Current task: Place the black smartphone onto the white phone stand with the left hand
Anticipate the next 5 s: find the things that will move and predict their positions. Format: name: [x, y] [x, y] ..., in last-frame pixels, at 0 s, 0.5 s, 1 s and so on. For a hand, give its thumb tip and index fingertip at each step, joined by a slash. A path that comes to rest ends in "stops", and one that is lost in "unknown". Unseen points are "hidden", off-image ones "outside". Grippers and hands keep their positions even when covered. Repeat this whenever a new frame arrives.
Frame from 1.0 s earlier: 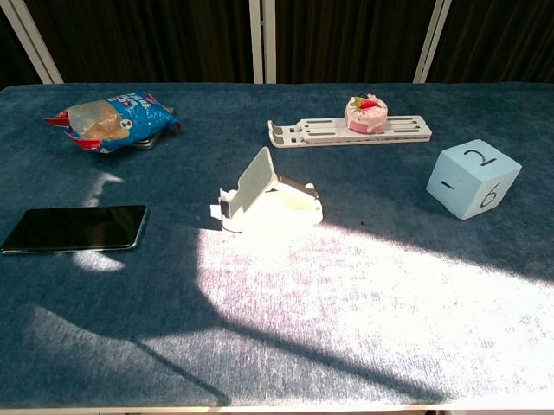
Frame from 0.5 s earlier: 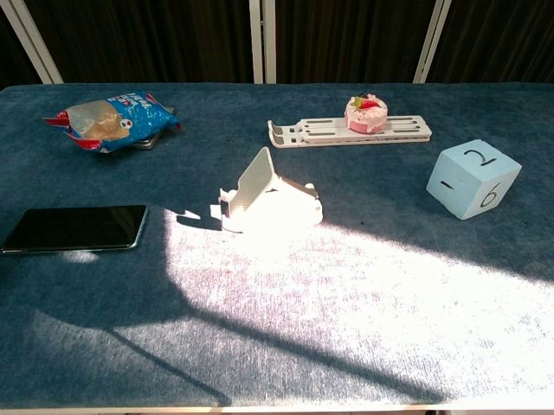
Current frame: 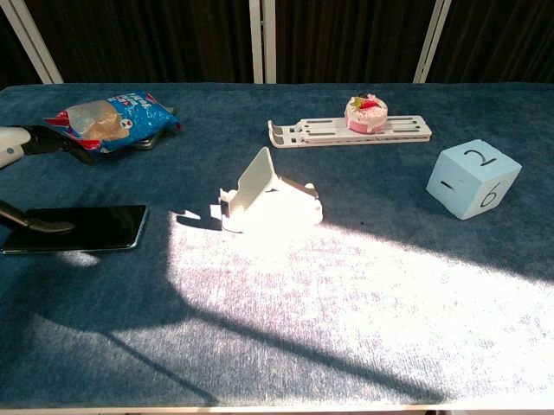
black smartphone: [77, 228] [78, 228] [81, 225] [90, 214] [113, 188] [174, 144] [237, 133] [255, 143] [258, 156] [262, 161] [264, 161]
left robot hand: [73, 227]/[93, 162] [100, 246]/[114, 190] [110, 251]/[122, 197] [116, 238]/[125, 188] [134, 204]/[138, 154] [195, 150]/[194, 107] [262, 131]/[254, 93] [281, 136]/[267, 102] [286, 150]/[271, 115] [291, 156]/[276, 117] [281, 166]/[251, 90]

